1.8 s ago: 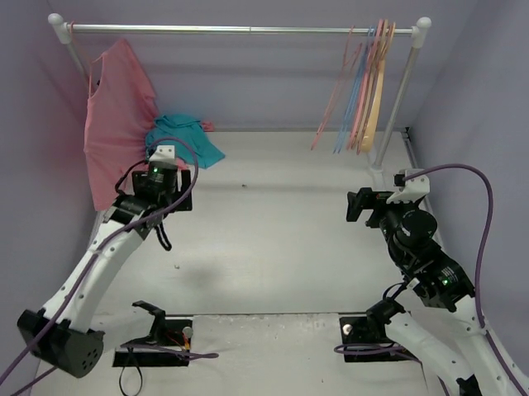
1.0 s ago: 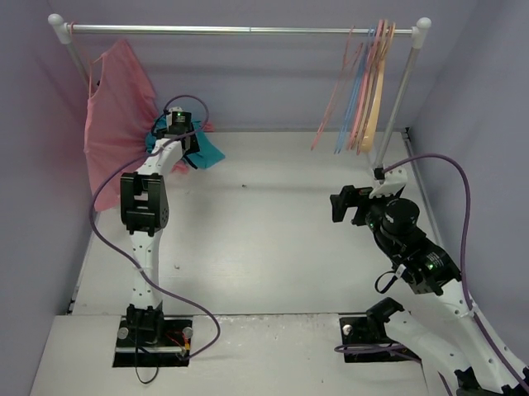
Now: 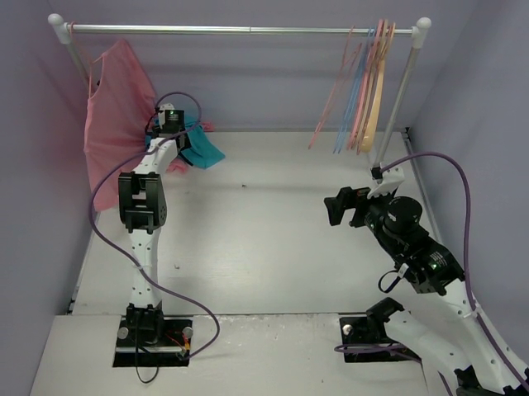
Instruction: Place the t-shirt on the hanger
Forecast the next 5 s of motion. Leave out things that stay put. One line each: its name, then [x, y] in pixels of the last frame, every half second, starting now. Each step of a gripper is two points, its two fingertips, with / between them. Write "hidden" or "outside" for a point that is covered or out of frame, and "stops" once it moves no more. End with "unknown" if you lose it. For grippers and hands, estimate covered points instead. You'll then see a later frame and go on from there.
teal t-shirt: [183, 140] [179, 137] [203, 135] [244, 181] [283, 231] [268, 214] [246, 192] [248, 207] [253, 228] [256, 234] [261, 242]
robot's left gripper: [169, 151]/[181, 147] [175, 150]/[177, 149] [203, 115]/[206, 115] [209, 226]/[228, 227] [238, 217]/[255, 217] [248, 218]/[250, 218] [211, 158]/[214, 158] [203, 226]/[217, 227] [189, 210]/[204, 204] [214, 200]/[216, 199] [198, 241]/[207, 238]
robot's right gripper: [325, 199]/[359, 192] [325, 200]/[359, 193] [321, 200]/[354, 189] [310, 208]/[336, 196] [304, 229]/[323, 224] [298, 246]/[306, 244] [290, 187]/[293, 186] [301, 217]/[315, 214] [281, 218]/[295, 213] [277, 221]/[291, 215] [276, 216]/[290, 209]

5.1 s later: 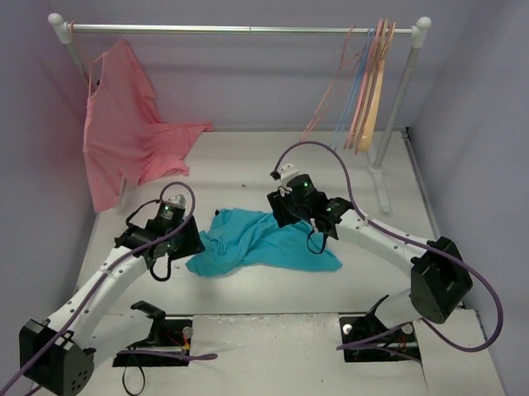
teal t-shirt: [262, 243] [262, 243] [262, 243] [251, 232] [239, 223] [237, 222] [237, 222] [230, 193] [227, 188] [235, 225] [235, 225]
robot's left gripper: [192, 252]/[204, 248] [196, 242]/[212, 236] [206, 242]/[208, 241] [184, 144]/[187, 143] [183, 234]/[185, 234] [179, 238]/[182, 237] [173, 238]/[175, 237] [162, 204]/[165, 203] [166, 170]/[169, 169] [186, 247]/[201, 241] [183, 226]/[200, 221]
robot's right gripper: [275, 216]/[289, 208] [248, 218]/[260, 207] [248, 215]/[250, 214] [262, 131]/[265, 128] [254, 237]/[264, 223] [237, 245]/[246, 232] [242, 246]/[246, 241] [255, 204]/[257, 202] [281, 179]/[284, 177] [277, 238]/[287, 229] [274, 167]/[294, 157]

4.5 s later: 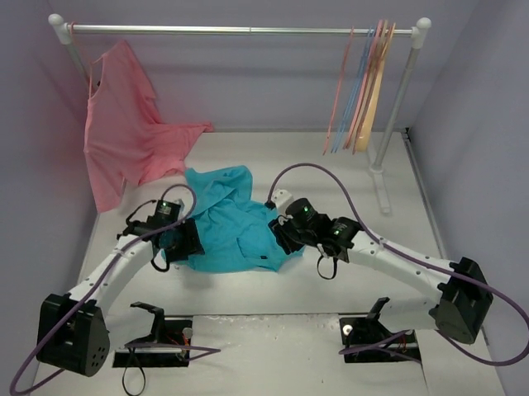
pink wire hanger: [340, 89] [340, 89] [340, 89] [339, 89] [339, 88] [340, 89] [341, 89] [340, 81] [323, 103] [300, 157] [305, 172]
robot's left gripper: [187, 256]/[202, 251] [184, 224]/[200, 219] [181, 226]/[198, 221] [180, 228]/[197, 222] [180, 228]/[197, 223] [180, 229]/[197, 224] [182, 229]/[199, 224] [182, 226]/[199, 221] [188, 227]/[205, 222] [225, 234]/[237, 233] [229, 242]/[240, 242]
robot's right gripper: [279, 241]/[286, 234] [272, 181]/[290, 171] [315, 90]/[338, 90] [323, 103]/[338, 104] [322, 114]/[333, 115] [324, 122]/[331, 122] [334, 122]/[338, 123] [338, 115]/[342, 115] [321, 143]/[324, 142] [325, 189]/[328, 187] [333, 206]/[336, 204]

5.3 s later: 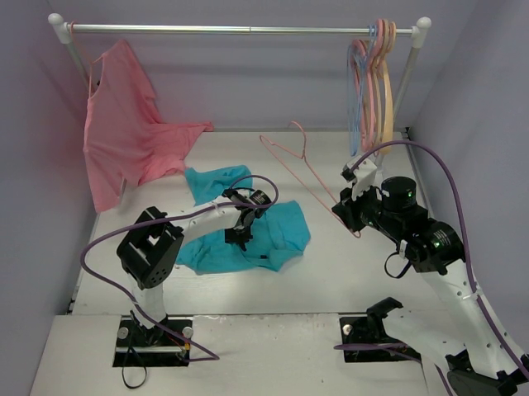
teal t-shirt: [235, 225] [234, 223] [230, 217] [230, 215] [229, 214] [229, 214] [228, 214] [228, 214] [228, 215] [228, 205] [227, 194]
pink wire hanger: [308, 176] [302, 180] [285, 195] [270, 206] [266, 208] [264, 209] [263, 206] [261, 205] [260, 209] [257, 194] [250, 173]
robot's left gripper: [231, 242]/[236, 242] [223, 227]/[226, 227] [205, 181]/[207, 181] [206, 181]/[208, 182] [201, 184]/[203, 185] [191, 182]/[194, 182] [195, 184]/[198, 184] [205, 187]/[207, 188] [205, 184]/[208, 184] [212, 165]/[214, 166] [224, 152]/[226, 153]
robot's right gripper: [333, 208]/[336, 205] [331, 209]/[334, 207] [313, 226]/[315, 223] [301, 230]/[303, 228] [296, 234]/[298, 231] [296, 234]/[298, 232] [296, 232]/[298, 229] [294, 230]/[296, 227] [291, 234]/[293, 231] [285, 223]/[287, 220] [277, 200]/[279, 197]

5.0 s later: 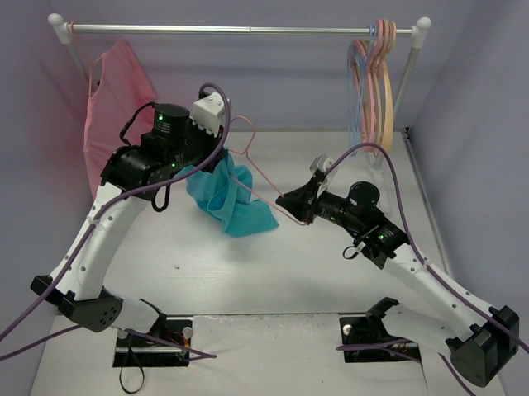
teal t-shirt: [227, 193] [229, 190] [228, 191] [225, 193] [223, 195] [220, 196] [219, 196] [218, 197] [217, 197] [215, 199] [212, 203]
pink wire hanger: [250, 172] [245, 171] [241, 172] [238, 173] [236, 173] [236, 174] [234, 175] [232, 178] [230, 180] [226, 183] [223, 184]
robot's left gripper: [225, 153]/[227, 154] [239, 157]/[241, 158] [234, 161]/[241, 166] [229, 159]/[245, 169] [218, 163]/[236, 174] [181, 169]/[196, 177] [180, 146]/[195, 156] [194, 149]/[203, 162] [202, 164]/[205, 169] [209, 166]/[212, 174] [210, 171]/[212, 176]
robot's right gripper: [277, 200]/[278, 197] [271, 198]/[272, 195] [269, 196]/[271, 193] [266, 196]/[268, 193] [266, 195]/[268, 192] [265, 195]/[267, 193] [264, 197]/[265, 194] [263, 199]/[265, 196] [264, 200]/[266, 198] [262, 200]/[263, 197] [262, 195]/[263, 192]

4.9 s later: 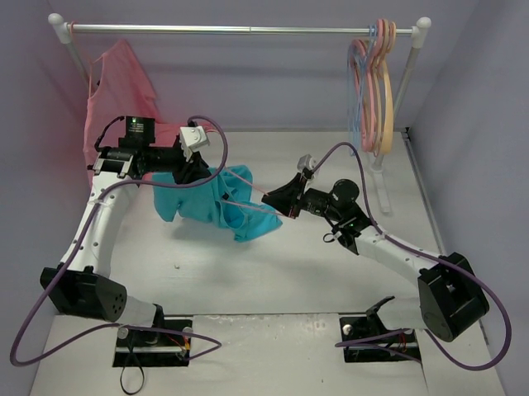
teal t-shirt: [212, 200] [211, 209] [213, 207] [213, 206] [213, 209] [216, 212] [220, 211] [223, 195] [226, 181] [227, 177] [235, 203]
pink wire hanger: [223, 185] [222, 183] [225, 171] [225, 166] [221, 174] [219, 193] [220, 202] [222, 183] [226, 163] [230, 156] [236, 191]
robot's left gripper: [211, 170]/[213, 175] [213, 178]/[214, 181] [209, 170]/[211, 173] [210, 168]/[213, 170] [206, 173]/[209, 175] [199, 195]/[202, 197] [199, 206]/[201, 209] [199, 185]/[202, 187] [209, 168]/[211, 171] [216, 150]/[219, 154] [225, 189]/[227, 192]
robot's right gripper: [262, 198]/[263, 195] [269, 173]/[282, 161] [285, 157]/[302, 151] [247, 197]/[262, 194] [237, 208]/[247, 207] [269, 188]/[271, 188] [279, 172]/[282, 172] [280, 149]/[282, 148] [273, 137]/[276, 136] [265, 122]/[267, 120] [272, 166]/[274, 163]

